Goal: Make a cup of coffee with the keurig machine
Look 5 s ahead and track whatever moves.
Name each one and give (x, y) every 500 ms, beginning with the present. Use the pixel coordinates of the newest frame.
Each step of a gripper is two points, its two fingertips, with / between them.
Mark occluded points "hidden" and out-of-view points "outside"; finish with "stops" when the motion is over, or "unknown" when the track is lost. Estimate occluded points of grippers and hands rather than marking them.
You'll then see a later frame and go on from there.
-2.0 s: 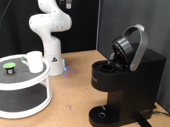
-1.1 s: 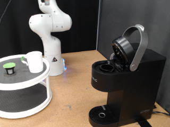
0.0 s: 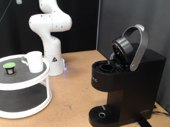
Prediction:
white robot gripper: (19, 3)/(19, 0) (12, 3)/(12, 0) (13, 5)/(13, 1) (12, 15)/(11, 10) (9, 20)/(9, 15) (6, 28)/(9, 22) (7, 34)/(9, 28) (11, 36)/(6, 31) (13, 40)/(2, 35) (10, 46)/(0, 41) (13, 52)/(0, 46)

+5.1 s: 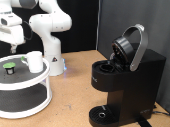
coffee pod with green top: (10, 68) (10, 68) (10, 68) (10, 68) (9, 68) (9, 65) (8, 62) (6, 55) (5, 51) (16, 49) (28, 45)
white robot gripper: (13, 53)/(0, 47) (14, 60)/(0, 54) (15, 65)/(1, 59) (15, 68)/(2, 62) (15, 68)/(3, 63) (13, 65)/(3, 60) (11, 62)/(4, 58) (9, 55)/(2, 51) (8, 51)/(1, 47) (17, 48)/(12, 46) (28, 43)/(25, 41)

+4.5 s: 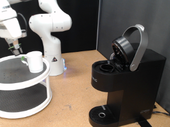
coffee pod with green top: (16, 49) (28, 45) (40, 41) (51, 37) (58, 35) (64, 30) (75, 32) (83, 34) (89, 35) (98, 41) (102, 52)
white robot gripper: (17, 48)/(12, 46) (28, 43)/(25, 41) (39, 39)/(38, 36) (50, 35)/(50, 33) (57, 34)/(55, 32) (65, 28)/(61, 27) (76, 31)/(70, 29) (84, 32)/(78, 31) (91, 33)/(84, 32) (100, 40)/(92, 38) (105, 52)/(97, 48)

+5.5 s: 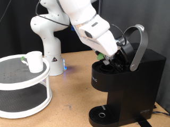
coffee pod with green top: (105, 58) (105, 63) (106, 65) (107, 66) (107, 68) stops
white robot gripper: (108, 58)/(100, 54) (108, 64)/(100, 59) (109, 66)/(101, 61) (111, 68)/(101, 62) (116, 71)/(101, 62) (116, 61)/(101, 55) (111, 54)/(99, 48) (106, 47)/(98, 42) (99, 37)/(92, 33) (96, 31)/(86, 28) (103, 28)/(93, 26)

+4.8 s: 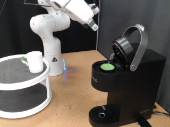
white robot gripper: (96, 30)/(87, 27) (114, 25)/(102, 24) (122, 23)/(109, 20) (131, 18)/(117, 15) (140, 17)/(125, 13) (150, 17)/(134, 14) (154, 21)/(142, 18) (151, 23)/(147, 21) (148, 26)/(146, 25) (146, 27)/(144, 26) (143, 26)/(140, 25)

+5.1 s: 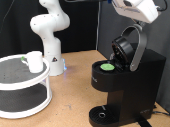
black Keurig lid with silver handle: (129, 47) (127, 47) (124, 48) (121, 49) (119, 52) (117, 55) (116, 57) (115, 58) (114, 60) (114, 61) (114, 62)
white robot gripper: (142, 26)/(140, 25) (138, 26)/(135, 25) (132, 26)/(130, 25) (125, 28)/(122, 27) (115, 32)/(113, 31) (106, 38)/(104, 37) (101, 42)/(100, 41) (98, 47)/(97, 46) (95, 52)/(94, 51) (94, 55)/(92, 54) (93, 59)/(92, 58)

